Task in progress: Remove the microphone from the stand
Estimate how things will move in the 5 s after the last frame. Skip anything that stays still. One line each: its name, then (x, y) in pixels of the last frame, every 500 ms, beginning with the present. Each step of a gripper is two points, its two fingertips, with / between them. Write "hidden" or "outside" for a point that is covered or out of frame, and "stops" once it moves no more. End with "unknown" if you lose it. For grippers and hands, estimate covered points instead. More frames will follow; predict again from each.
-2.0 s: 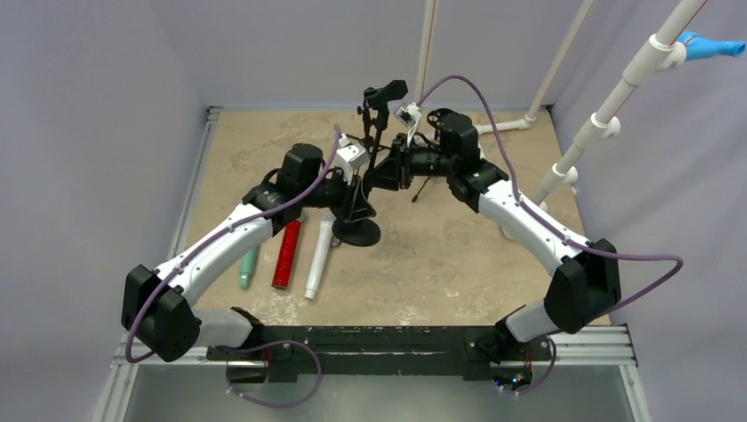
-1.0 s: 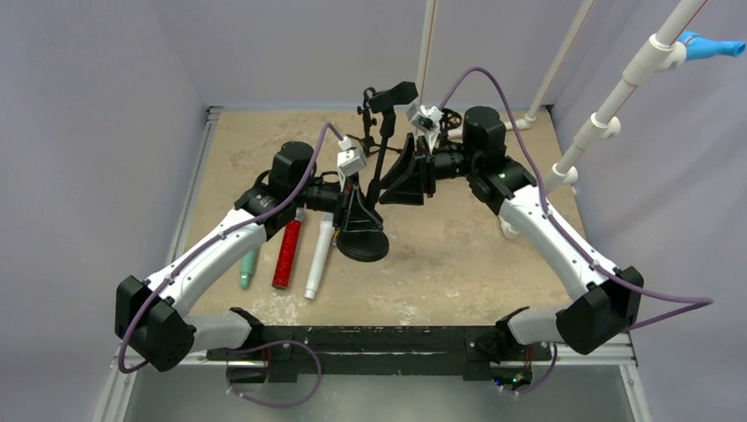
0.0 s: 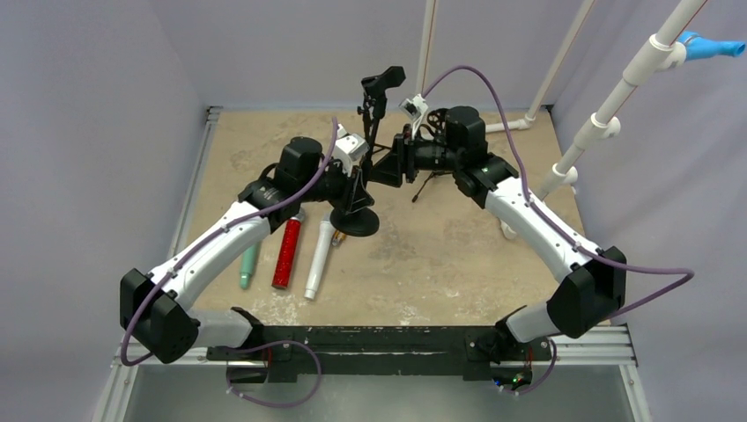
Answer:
black round-base microphone stand: (365, 163) (366, 167) (375, 178) (376, 190) (374, 174) (373, 179) (375, 186) (376, 190) (377, 194) (378, 189) (377, 182)
robot's left gripper: (370, 197)/(373, 200) (370, 201)/(374, 204) (381, 216)/(382, 219) (382, 231)/(381, 236) (379, 212)/(380, 215) (375, 215)/(377, 218) (377, 223)/(379, 227) (379, 228)/(380, 232) (381, 231)/(382, 235) (380, 230)/(381, 233) (380, 221)/(382, 225)
robot's right gripper: (366, 176)/(372, 168) (361, 174)/(365, 170) (369, 187)/(369, 181) (383, 187)/(382, 176) (388, 182)/(389, 169) (389, 148)/(394, 136) (387, 138)/(391, 127) (389, 130)/(392, 122) (390, 134)/(391, 131) (393, 137)/(395, 133) (383, 156)/(387, 147)

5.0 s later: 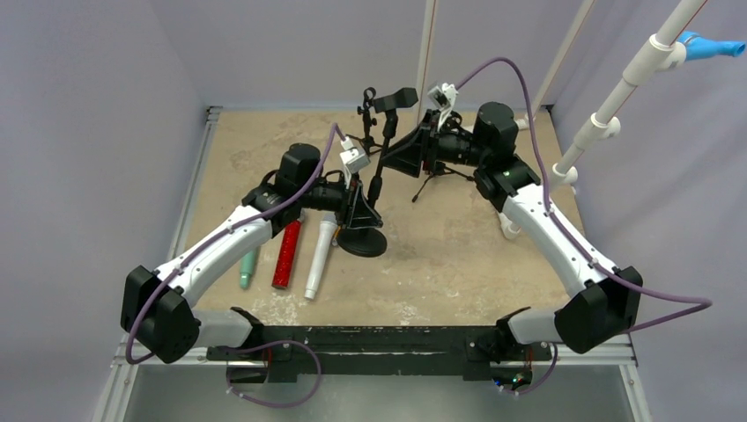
black round-base microphone stand: (377, 182) (376, 170) (376, 170) (378, 182) (376, 186) (375, 185) (377, 192) (375, 195) (373, 198) (367, 196) (336, 162)
robot's left gripper: (381, 219)/(382, 222) (382, 206)/(384, 209) (382, 205)/(384, 208) (385, 220)/(386, 224) (383, 224)/(383, 228) (379, 221)/(381, 225) (380, 226)/(381, 230) (379, 226)/(381, 230) (379, 219)/(381, 223) (376, 213)/(379, 217) (344, 173)/(348, 177)
robot's right gripper: (381, 160)/(385, 151) (374, 184)/(378, 175) (369, 184)/(370, 181) (377, 197)/(377, 189) (388, 180)/(390, 170) (394, 145)/(399, 132) (387, 137)/(393, 127) (387, 137)/(389, 133) (377, 167)/(379, 164) (382, 168)/(387, 160) (400, 166)/(406, 156)

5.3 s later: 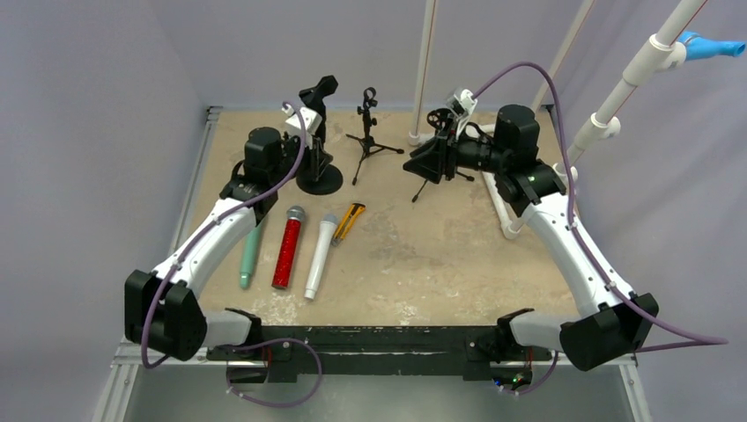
black round-base microphone stand: (319, 143) (341, 159) (356, 174) (358, 178) (355, 166) (339, 150) (326, 144) (322, 143) stops
robot's left gripper: (326, 154)/(330, 156) (352, 170)/(355, 173) (370, 188)/(371, 191) (373, 192)/(374, 195) (357, 178)/(368, 199) (311, 167)/(327, 187) (310, 174)/(325, 192) (310, 176)/(325, 194) (312, 181)/(326, 200) (310, 180)/(324, 199) (304, 162)/(321, 182)
robot's right gripper: (404, 165)/(411, 154) (384, 156)/(389, 146) (355, 162)/(360, 152) (355, 168)/(356, 165) (352, 160)/(355, 155) (330, 139)/(333, 134) (318, 137)/(321, 133) (312, 133)/(315, 128) (307, 138)/(311, 131) (309, 145)/(317, 132) (326, 145)/(334, 130)

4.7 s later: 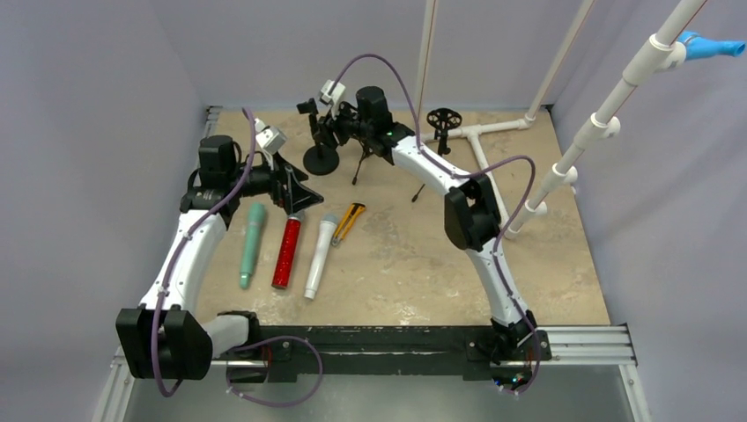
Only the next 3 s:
robot's left gripper: (308, 177)/(323, 197) (300, 156)/(320, 173) (282, 153)/(308, 163) (250, 152)/(286, 160) (239, 161)/(277, 168) (217, 174)/(261, 181) (221, 181)/(264, 190)
robot's right gripper: (313, 138)/(322, 125) (337, 153)/(346, 137) (380, 140)/(394, 120) (443, 154)/(463, 139) (451, 187)/(471, 173) (472, 188)/(496, 177) (497, 183)/(523, 175)

